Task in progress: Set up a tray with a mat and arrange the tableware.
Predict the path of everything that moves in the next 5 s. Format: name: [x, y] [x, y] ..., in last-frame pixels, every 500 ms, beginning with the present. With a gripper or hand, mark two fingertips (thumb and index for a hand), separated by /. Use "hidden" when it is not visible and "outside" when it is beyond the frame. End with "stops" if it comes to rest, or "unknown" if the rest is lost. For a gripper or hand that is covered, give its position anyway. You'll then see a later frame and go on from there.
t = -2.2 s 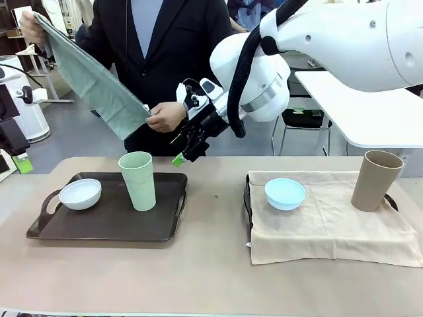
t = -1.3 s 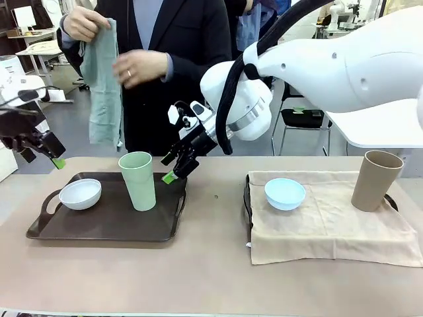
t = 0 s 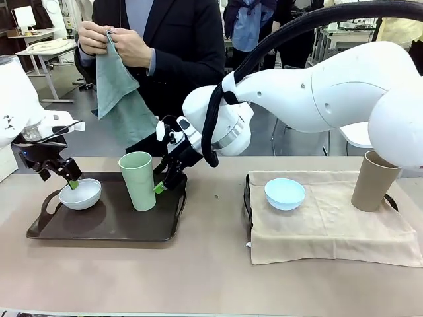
white bowl: [80, 194] [80, 194] [80, 194] [80, 194] [80, 194] [81, 194] [81, 198] [75, 176] [62, 140] [55, 126] [57, 132]
light green cup: [138, 180] [135, 180] [132, 180] [131, 182] [129, 184] [128, 184] [128, 184] [128, 161] [129, 132] [130, 122] [130, 124]
teal cloth mat: [122, 94] [121, 96] [119, 96] [115, 96] [104, 106] [104, 96] [104, 94] [110, 93] [118, 109] [117, 150] [111, 185]
hand on the left: [110, 28]/[107, 33] [103, 32]/[103, 37] [98, 37]/[100, 42] [96, 42]/[97, 46] [57, 35]/[56, 41] [38, 34]/[36, 40] [44, 33]/[38, 43] [49, 32]/[47, 41] [49, 64]/[45, 72] [37, 139]/[35, 146] [24, 194]/[28, 201]
hand on the right: [111, 30]/[110, 36] [110, 35]/[108, 40] [108, 40]/[107, 45] [110, 46]/[107, 49] [130, 52]/[127, 55] [153, 54]/[149, 58] [156, 43]/[151, 46] [164, 38]/[159, 41] [177, 70]/[173, 75] [179, 143]/[175, 151] [170, 194]/[164, 203]
robot's left gripper: [73, 186]/[47, 178] [74, 192]/[49, 183] [72, 196]/[47, 190] [74, 196]/[50, 194] [72, 198]/[64, 198] [68, 196]/[67, 196] [67, 197]/[66, 197] [66, 190]/[65, 190] [46, 134]/[45, 134] [40, 127]/[39, 127] [41, 129]/[40, 129]
robot's right gripper: [155, 174]/[155, 191] [150, 174]/[149, 190] [142, 175]/[142, 192] [134, 177]/[134, 195] [130, 183]/[130, 194] [129, 183]/[130, 195] [128, 187]/[129, 193] [128, 175]/[130, 191] [132, 125]/[132, 142] [134, 122]/[133, 139] [133, 122]/[132, 139]

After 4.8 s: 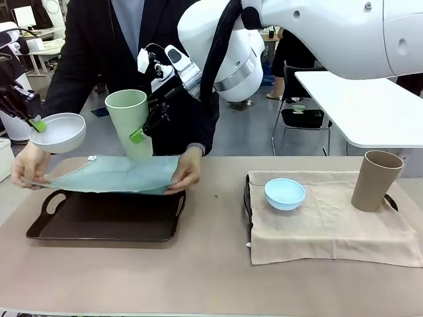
white bowl: [57, 133] [57, 132] [57, 132] [57, 132] [57, 132] [57, 132] [58, 138] [64, 166] [76, 187] [82, 189] [94, 194]
light green cup: [130, 125] [129, 124] [129, 124] [129, 124] [129, 124] [129, 124] [132, 128] [147, 150] [155, 172] [152, 175] [146, 181]
teal cloth mat: [114, 174] [108, 201] [108, 217] stops
hand on the left: [30, 181]/[34, 188] [22, 206]/[18, 218] [36, 196]/[16, 220] [56, 155]/[63, 163] [102, 123]/[107, 127] [110, 127]/[111, 133] [116, 158]/[114, 164] [120, 157]/[117, 164] [120, 157]/[117, 164] [122, 156]/[120, 163] [127, 154]/[125, 161]
hand on the right: [173, 181]/[167, 189] [167, 210]/[162, 220] [173, 205]/[173, 219] [191, 153]/[193, 159] [195, 113]/[194, 116] [195, 124]/[194, 128] [197, 157]/[200, 164] [200, 157]/[204, 164] outside outside outside
robot's left gripper: [41, 129]/[40, 129] [41, 129]/[40, 129] [41, 129]/[40, 128] [41, 129]/[40, 128] [41, 129]/[40, 128] [41, 129]/[40, 128] [41, 129]/[40, 128] [49, 167]/[48, 167] [61, 184]/[60, 183] [68, 184]/[67, 183] [81, 188]/[80, 188]
robot's right gripper: [134, 123]/[133, 140] [133, 122]/[132, 139] [133, 122]/[132, 139] [133, 122]/[132, 139] [133, 122]/[132, 139] [133, 122]/[132, 139] [133, 122]/[132, 139] [151, 149]/[152, 165] [154, 169]/[157, 185] [151, 178]/[154, 194] [145, 180]/[147, 196]

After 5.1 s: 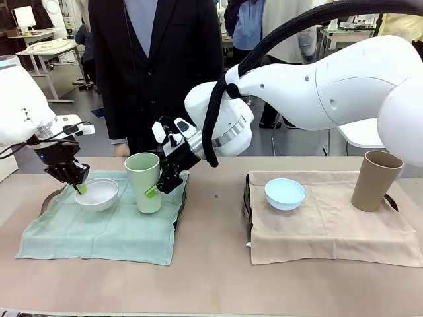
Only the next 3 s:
hand on the left: [128, 154]/[126, 160] [133, 153]/[130, 160] [128, 154]/[125, 160] [118, 154]/[115, 161] [113, 155]/[110, 161] stops
robot's left gripper: [82, 191]/[81, 190] [90, 193]/[69, 191] [89, 194]/[69, 192] [88, 196]/[64, 194] [75, 194]/[51, 191] [1, 151]/outside outside
robot's right gripper: [144, 179]/[147, 196] [146, 177]/[150, 196] [146, 177]/[150, 197] [154, 172]/[157, 190] [172, 164]/[171, 178] [219, 143]/[211, 153] [260, 132]/[239, 139]

